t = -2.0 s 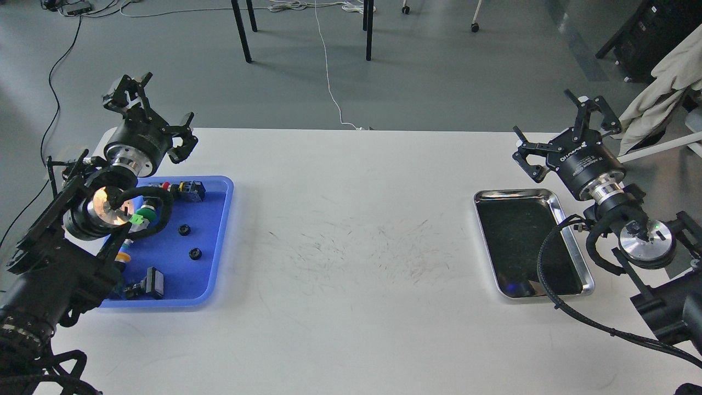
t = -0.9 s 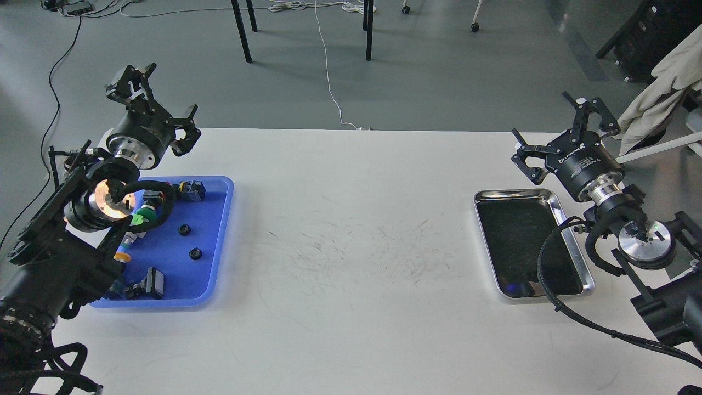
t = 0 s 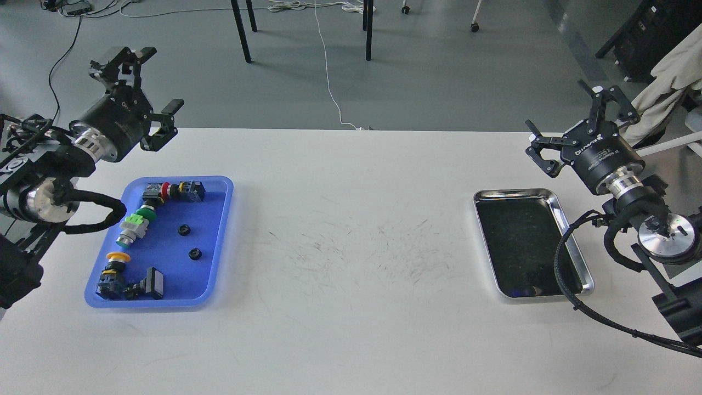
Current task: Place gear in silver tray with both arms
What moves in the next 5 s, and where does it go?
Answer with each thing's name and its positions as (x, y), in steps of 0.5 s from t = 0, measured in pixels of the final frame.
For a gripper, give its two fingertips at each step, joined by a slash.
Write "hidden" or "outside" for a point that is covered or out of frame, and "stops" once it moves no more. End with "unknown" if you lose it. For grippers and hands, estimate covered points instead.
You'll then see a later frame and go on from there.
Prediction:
robot's left gripper: (150, 52)/(176, 100) (197, 100)/(182, 135) (210, 210)/(170, 196) (206, 234)/(169, 215) (204, 235)/(169, 218) (199, 235)/(168, 221) (200, 234)/(177, 224) (196, 233)/(189, 229) (196, 221)/(194, 220) (306, 145)/(304, 143) (428, 232)/(426, 229)
robot's right gripper: (580, 82)/(532, 118) (615, 72)/(564, 111) (615, 78)/(564, 117) (613, 90)/(564, 127) (613, 94)/(564, 131) (613, 95)/(564, 131) (613, 96)/(564, 132) (613, 96)/(564, 133) (611, 97)/(562, 133) (612, 100)/(564, 136) (604, 101)/(557, 136)

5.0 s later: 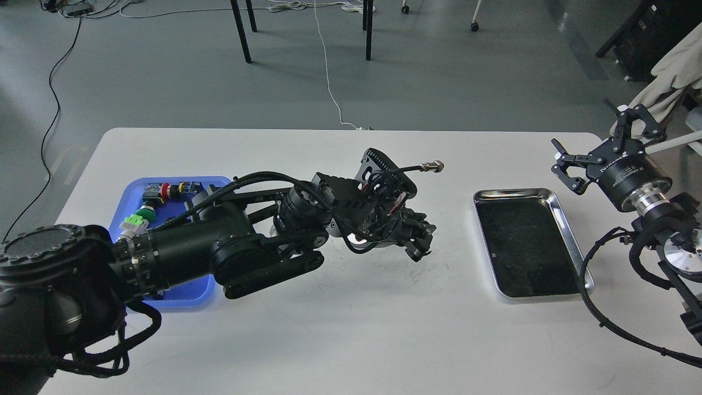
robot's left gripper: (426, 233)/(424, 231) (409, 230)/(407, 228) (411, 260)/(406, 256) (424, 265)/(406, 252) (442, 218)/(403, 206) (377, 57)/(346, 82) (213, 27)/(224, 74) (204, 42)/(224, 90) (190, 50)/(210, 97) (188, 57)/(207, 103) (178, 53)/(198, 99)
robot's right gripper: (604, 101)/(557, 136) (601, 99)/(553, 135) (600, 101)/(552, 137) (602, 92)/(554, 128) (592, 92)/(544, 128) (560, 85)/(515, 122) (520, 64)/(502, 115) (415, 130)/(444, 162) (392, 225)/(432, 232) (390, 258)/(430, 257) (386, 267)/(423, 261)

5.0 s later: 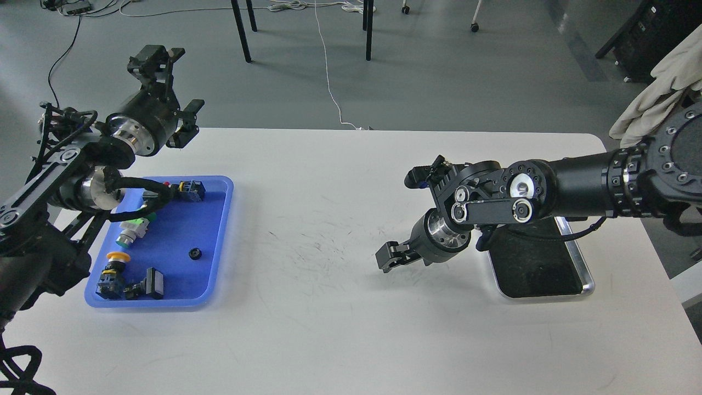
small black gear: hidden (399, 258) (399, 258) (399, 258) (400, 254) (400, 253) (400, 253) (400, 245) (396, 225) (446, 212) (512, 223)
robot's right gripper: (386, 267)/(423, 261) (399, 251)/(432, 245) (392, 251)/(425, 247) (400, 254)/(432, 252) (389, 246)/(421, 247) (389, 252)/(420, 252) (399, 253)/(416, 253) (409, 247)/(410, 248) (385, 221)/(385, 221) (468, 206)/(469, 206) (524, 221)/(525, 221)

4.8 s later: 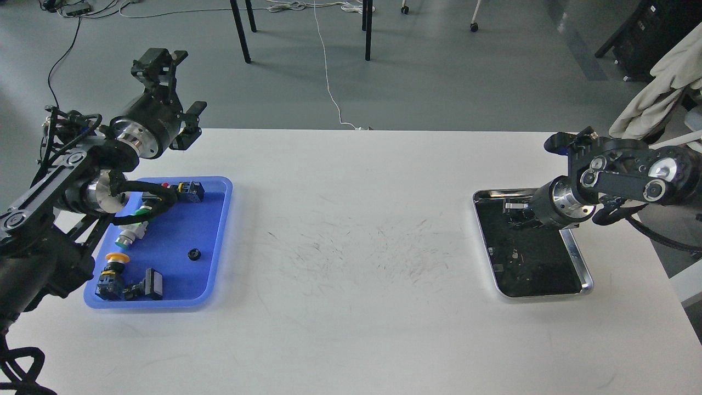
robot's left gripper: (181, 55)/(200, 101) (181, 55)/(200, 101) (179, 54)/(199, 100) (151, 52)/(168, 100) (125, 59)/(128, 108) (184, 190)/(151, 205) (197, 233)/(164, 222) (210, 243)/(181, 227) (205, 251)/(178, 235) (200, 256)/(175, 240) (200, 256)/(180, 244)
robot's right gripper: (518, 223)/(519, 223) (512, 223)/(515, 224) (478, 201)/(516, 216) (501, 49)/(516, 92) (578, 43)/(531, 84) (566, 120)/(521, 151) (561, 129)/(517, 159) stops

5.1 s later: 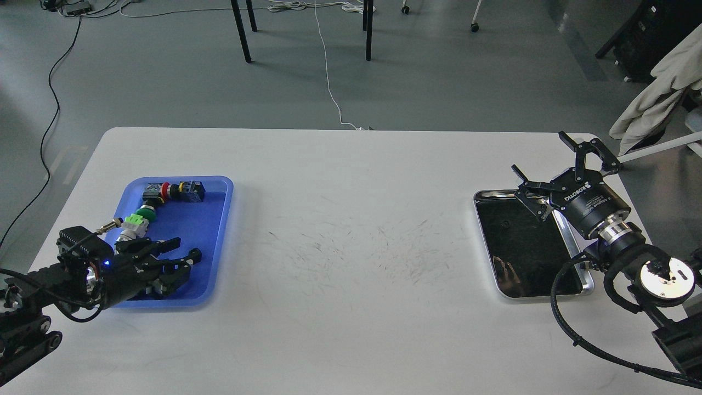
small black gear: (195, 253) hidden hidden hidden hidden hidden hidden hidden (414, 272) stops
robot's left gripper: (200, 256)/(181, 244) (201, 253)/(190, 245) (195, 249)/(191, 247) (188, 208)/(185, 205) (302, 163)/(299, 162) (434, 219)/(433, 218) (410, 253)/(408, 252) (418, 270)/(403, 260) (432, 253)/(396, 237) (332, 108)/(309, 132) (151, 69)/(171, 114)
robot's right gripper: (560, 134)/(516, 164) (559, 132)/(516, 162) (559, 131)/(515, 162) (558, 130)/(514, 161) (560, 122)/(517, 155) (560, 123)/(518, 156) (570, 121)/(527, 155) (569, 124)/(526, 158) (565, 120)/(522, 154) (498, 100)/(470, 146) (370, 173)/(402, 197)

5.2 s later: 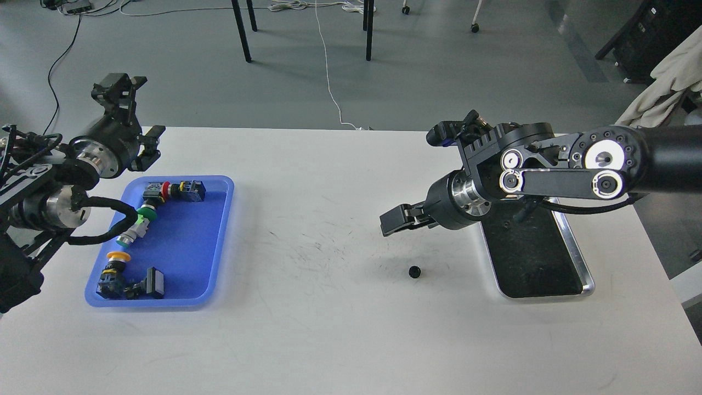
small black gear: (414, 272) (414, 272) (414, 272) (414, 272) (414, 272) (412, 271) (464, 244) (522, 217) (538, 250) (533, 261) (533, 261)
robot's left gripper: (139, 81)/(159, 125) (140, 85)/(158, 129) (138, 85)/(155, 128) (137, 83)/(155, 127) (137, 83)/(155, 126) (134, 81)/(153, 125) (125, 79)/(144, 123) (130, 78)/(146, 122) (129, 79)/(145, 123) (128, 79)/(145, 123) (122, 76)/(139, 120)
robot's right gripper: (382, 227)/(424, 222) (390, 265)/(427, 242) (396, 283)/(428, 262) (403, 276)/(431, 260) (410, 276)/(425, 268) (416, 268)/(416, 268) (447, 175)/(448, 175) (520, 222)/(520, 222) (535, 254)/(536, 254) (518, 262)/(550, 260) (501, 195)/(540, 205)

